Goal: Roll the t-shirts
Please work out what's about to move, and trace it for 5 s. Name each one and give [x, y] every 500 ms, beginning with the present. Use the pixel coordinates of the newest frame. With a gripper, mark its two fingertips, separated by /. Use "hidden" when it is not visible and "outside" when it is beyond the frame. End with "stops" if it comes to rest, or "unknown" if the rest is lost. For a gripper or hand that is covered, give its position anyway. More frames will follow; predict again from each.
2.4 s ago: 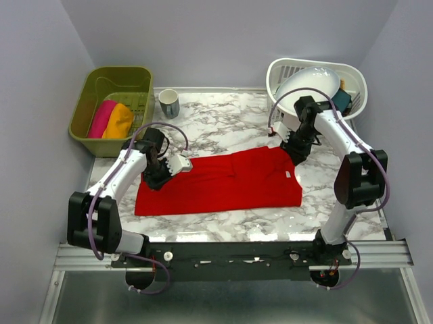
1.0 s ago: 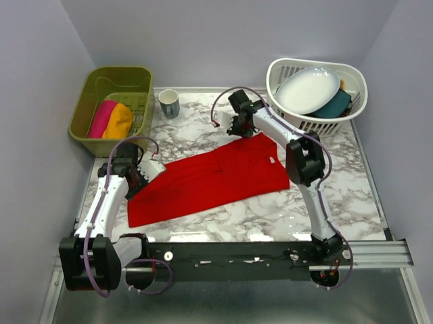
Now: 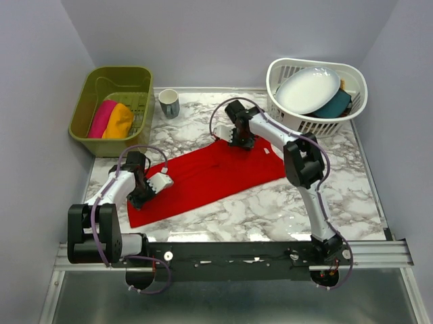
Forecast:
red t-shirt: [208, 178] [202, 172] [202, 170] [199, 167] [201, 167] [202, 167] [211, 165] [218, 164] [224, 164] stops
robot's left gripper: [140, 208]/[140, 208] [152, 194]/[152, 194] [164, 201]/[164, 201] [179, 205]/[179, 205] [198, 198]/[198, 198] [189, 208]/[189, 208] [199, 208]/[199, 208] [235, 208]/[235, 208] [226, 172]/[230, 186] [198, 186]/[211, 189] [193, 220]/[203, 219]
robot's right gripper: [247, 149]/[247, 149] [237, 128]/[237, 127] [250, 155]/[250, 155] [240, 136]/[240, 136] [243, 127]/[243, 127] [245, 139]/[245, 139] [245, 128]/[245, 128] [246, 120]/[246, 120] [258, 104]/[266, 93] [257, 171]/[272, 163] [263, 224]/[272, 226]

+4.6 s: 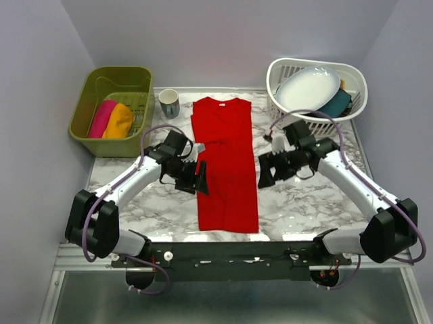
red t-shirt: [225, 164] [225, 164] [225, 164] [225, 164] [225, 164] [225, 164] [225, 163] [225, 159] [224, 152] stops
robot's left gripper: [196, 193]/[209, 194] [193, 222]/[202, 220] [197, 230]/[206, 228] [197, 229]/[206, 227] [198, 226]/[205, 225] [202, 225]/[203, 225] [204, 222]/[204, 222] [204, 213]/[204, 213] [199, 197]/[199, 197] [195, 191]/[195, 191] [192, 187]/[193, 187]
robot's right gripper: [258, 186]/[272, 180] [262, 224]/[271, 226] [257, 228]/[267, 232] [257, 230]/[265, 233] [254, 227]/[261, 230] [255, 227]/[257, 228] [258, 223]/[258, 223] [260, 211]/[260, 211] [256, 197]/[256, 197] [252, 192]/[252, 192] [250, 188]/[250, 188]

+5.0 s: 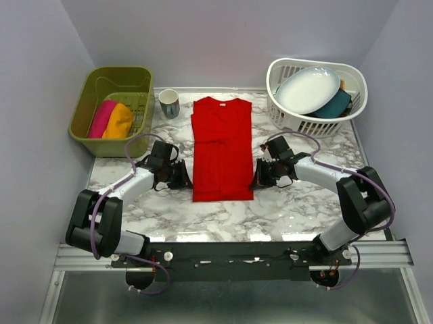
robot's left gripper: [192, 186]/[193, 186] [186, 176]/[190, 176] [197, 186]/[197, 186] [196, 187]/[196, 187] [185, 169]/[185, 169] [183, 173]/[184, 173] [200, 188]/[201, 201] [200, 191]/[199, 201] [204, 196]/[204, 196] [208, 195]/[208, 195] [206, 190]/[206, 190]
robot's right gripper: [250, 188]/[250, 188] [247, 172]/[257, 172] [247, 180]/[247, 178] [236, 189]/[236, 189] [228, 193]/[228, 193] [234, 158]/[234, 157] [255, 192]/[256, 177] [256, 189]/[258, 174] [255, 198]/[256, 181] [242, 207]/[240, 184] [236, 196]/[236, 182]

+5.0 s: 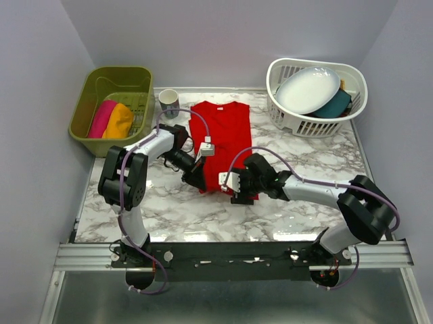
robot's left gripper: [207, 190]/[207, 190] [200, 189]/[201, 198] [205, 189]/[208, 205] [208, 187]/[211, 201] [213, 200]/[213, 200] [212, 197]/[212, 197] [207, 199]/[207, 199] [204, 195]/[204, 195] [201, 191]/[201, 191] [199, 187]/[199, 187] [203, 183]/[203, 184]
robot's right gripper: [236, 199]/[236, 180] [236, 189]/[236, 189] [241, 193]/[241, 193] [241, 193]/[241, 193] [242, 194]/[242, 193] [249, 197]/[249, 197] [247, 198]/[247, 198] [241, 191]/[241, 191] [244, 193]/[240, 188] [252, 192]/[247, 180] [252, 192]/[249, 173]

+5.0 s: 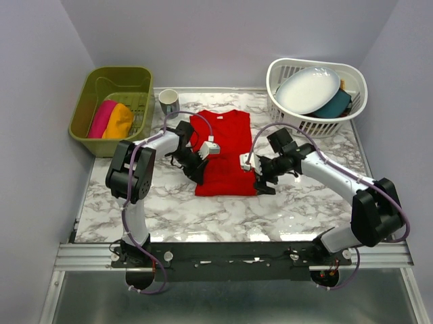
robot's left gripper: [203, 183]/[203, 184] [203, 185]/[203, 185] [203, 187]/[203, 187] [194, 186]/[197, 190] [203, 190]/[205, 205] [211, 188]/[212, 202] [213, 191]/[214, 195] [211, 193]/[211, 193] [214, 197]/[214, 197] [211, 187]/[211, 187] [208, 187]/[208, 187]
robot's right gripper: [255, 193]/[253, 174] [245, 204]/[239, 186] [245, 199]/[241, 181] [242, 188]/[241, 185] [241, 191]/[240, 188] [242, 191]/[242, 189] [243, 193]/[243, 191] [243, 194]/[242, 192] [247, 191]/[247, 190] [244, 186]/[244, 184] [246, 186]/[247, 172]

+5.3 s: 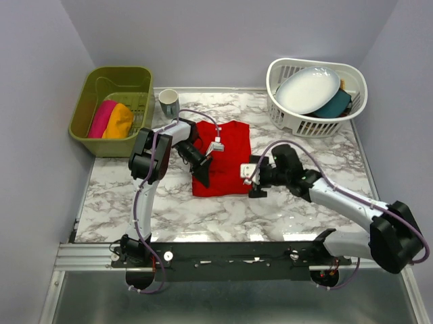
red t-shirt: [222, 159] [222, 159] [222, 159] [221, 158] [222, 158] [225, 161] [226, 162] [227, 165] [225, 175] [223, 182] [222, 182]
robot's left gripper: [208, 187]/[208, 187] [208, 187]/[208, 187] [208, 186]/[208, 186] [201, 175]/[205, 184] [196, 183]/[200, 204] [209, 177]/[212, 199] [214, 183]/[213, 199] [211, 188]/[211, 188] [213, 210]/[213, 210] [206, 207]/[206, 207] [204, 205]/[204, 205]
robot's right gripper: [247, 188]/[248, 164] [240, 196]/[236, 177] [236, 186]/[235, 184] [234, 180]/[234, 179] [239, 188]/[239, 187] [242, 191]/[242, 190] [243, 191]/[243, 190] [242, 189]/[242, 188] [248, 202]/[248, 201] [241, 196]/[240, 196] [236, 194]/[236, 193]

